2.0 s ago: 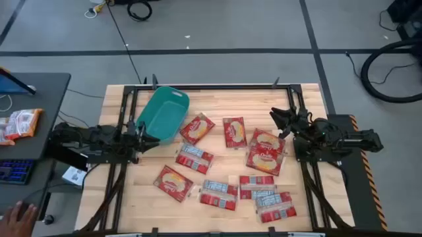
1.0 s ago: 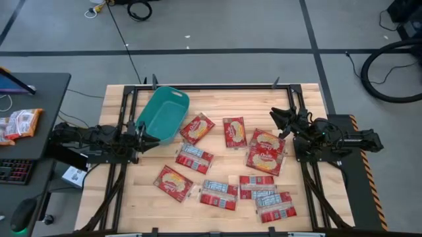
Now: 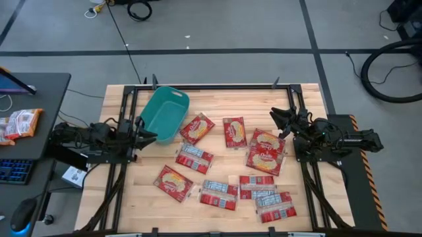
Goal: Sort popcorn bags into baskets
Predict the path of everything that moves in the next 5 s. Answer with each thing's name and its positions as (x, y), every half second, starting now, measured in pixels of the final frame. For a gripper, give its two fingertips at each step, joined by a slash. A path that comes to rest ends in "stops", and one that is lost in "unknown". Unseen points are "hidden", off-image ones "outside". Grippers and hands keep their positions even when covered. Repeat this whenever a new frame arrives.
red popcorn bag: (197, 128) (197, 128) (197, 128) (197, 128) (197, 128) (197, 128) (197, 128) (197, 128) (197, 127) (194, 131) (184, 122)
robot's left gripper: (157, 135)/(157, 139) (156, 134)/(156, 138) (154, 127)/(153, 130) (154, 119)/(154, 121) (169, 126)/(170, 129) (171, 123)/(172, 126) (170, 119)/(171, 122) (166, 115)/(168, 118) stops
robot's right gripper: (270, 112)/(271, 108) (269, 115)/(270, 111) (256, 126)/(258, 121) (243, 125)/(245, 120) (228, 128)/(230, 122) (212, 133)/(213, 125) (208, 137)/(206, 127) (202, 133)/(201, 126) (201, 130)/(201, 129) (203, 131)/(203, 131) (189, 126)/(189, 126)

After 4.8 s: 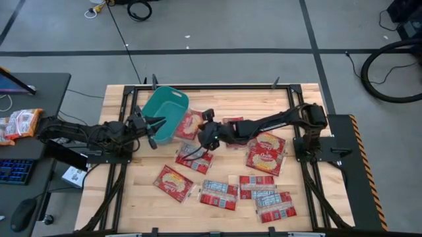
red popcorn bag: (190, 125) (174, 117) (166, 117) (169, 123) stops
robot's right gripper: (198, 126)/(198, 125) (180, 119)/(180, 119) (171, 119)/(171, 117) (181, 122)/(180, 115) (201, 133)/(200, 126) (222, 138)/(221, 131) (248, 148)/(249, 142) (263, 158)/(265, 149) (261, 157)/(263, 151) (262, 156)/(262, 154) (262, 150)/(262, 150)

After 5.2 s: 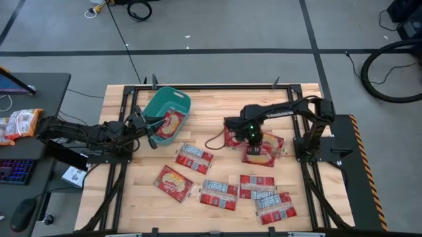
red popcorn bag: (259, 154) (234, 150) (210, 147) (209, 147) (209, 146) (208, 146) (208, 146) (208, 146) (207, 145) (204, 142) (193, 130)
robot's left gripper: (166, 117)/(167, 120) (166, 117)/(167, 120) (165, 117)/(167, 120) (165, 117)/(167, 120) (165, 117)/(167, 119) (167, 120)/(168, 123) (169, 131)/(170, 133) (170, 131)/(170, 134) (170, 131)/(170, 134) (170, 131)/(170, 134) (169, 127)/(170, 130)
robot's right gripper: (257, 146)/(257, 146) (234, 141)/(234, 141) (208, 133)/(208, 133) (208, 143)/(208, 141) (211, 159)/(209, 149) (208, 165)/(206, 153) (211, 167)/(209, 157) (216, 163)/(215, 154) (218, 156)/(217, 156) (212, 145)/(212, 145) (197, 129)/(196, 129)

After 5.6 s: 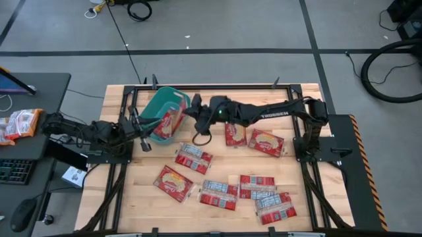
red popcorn bag: (179, 115) (173, 114) (163, 115) (164, 116) (165, 117) (166, 117) stops
robot's left gripper: (160, 118)/(161, 121) (160, 115)/(161, 118) (160, 115)/(162, 118) (160, 115)/(162, 118) (160, 115)/(162, 118) (160, 115)/(161, 118) (161, 115)/(162, 118) (161, 115)/(162, 118) (162, 117)/(163, 120) (172, 130)/(172, 133) (175, 143)/(175, 146)
robot's right gripper: (182, 112)/(182, 112) (172, 111)/(172, 110) (162, 110)/(161, 109) (170, 110)/(169, 109) (163, 111)/(163, 110) (161, 106)/(161, 105) (178, 112)/(176, 108) (182, 102)/(181, 97) (187, 138)/(185, 133) (197, 155)/(197, 149) (202, 165)/(202, 160)

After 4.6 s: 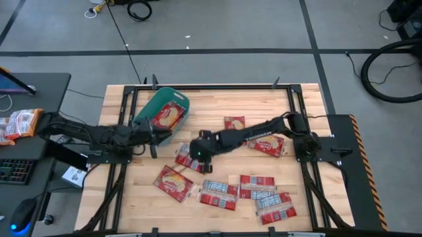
robot's left gripper: (172, 131)/(173, 134) (175, 145)/(175, 147) (182, 153)/(183, 156) (188, 156)/(188, 159) (186, 153)/(187, 156) (188, 157)/(189, 159) (185, 154)/(185, 157) (191, 156)/(191, 158) (193, 158)/(193, 161) (192, 159)/(192, 161) (191, 161)/(191, 164)
robot's right gripper: (197, 157)/(197, 152) (204, 166)/(204, 161) (218, 168)/(218, 162) (219, 168)/(219, 162) (216, 172)/(213, 167) (214, 168)/(212, 163) (216, 169)/(214, 164) (217, 171)/(215, 166) (213, 169)/(210, 165) (208, 167)/(207, 165) (210, 160)/(210, 160)

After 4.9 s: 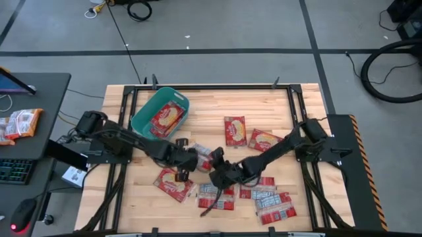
red popcorn bag with blue label: (200, 159) (200, 163) (199, 160) (199, 157) (188, 144) (175, 128) (167, 119) stops
robot's left gripper: (190, 160)/(190, 163) (195, 154)/(196, 164) (197, 156)/(198, 162) (196, 156)/(196, 158) (187, 143)/(187, 145) (175, 121)/(175, 122) (162, 112)/(163, 113) (163, 114)/(164, 115) (163, 116)/(165, 117) (159, 110)/(163, 114) (184, 120)/(186, 126)
robot's right gripper: (210, 161)/(209, 160) (211, 161)/(210, 160) (210, 162)/(210, 161) (211, 162)/(211, 158) (224, 153)/(224, 147) (222, 152)/(222, 146) (222, 155)/(222, 149) (223, 159)/(223, 153) (223, 161)/(223, 155) (223, 161)/(223, 155) (228, 157)/(229, 151)

